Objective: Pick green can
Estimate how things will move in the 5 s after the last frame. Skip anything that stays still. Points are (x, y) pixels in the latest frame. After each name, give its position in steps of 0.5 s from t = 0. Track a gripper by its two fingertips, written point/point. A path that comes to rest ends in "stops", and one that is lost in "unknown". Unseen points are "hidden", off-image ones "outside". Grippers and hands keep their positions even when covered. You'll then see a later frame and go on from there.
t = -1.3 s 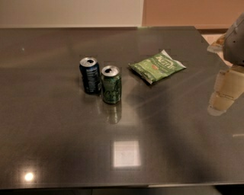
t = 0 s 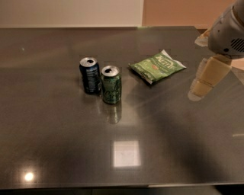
green soda can: (111, 85) (111, 85) (111, 85) (111, 85) (111, 85) (111, 85) (111, 85) (110, 86) (112, 82) (116, 74) (121, 59)
robot gripper: (194, 98)/(197, 42) (175, 91)/(183, 40) (155, 87)/(167, 40) (135, 88)/(149, 42) (117, 92)/(132, 48) (107, 96)/(123, 53) (101, 99)/(117, 56) (101, 91)/(110, 67) (103, 85)/(110, 67) (107, 76)/(114, 58) (112, 62)/(119, 42)

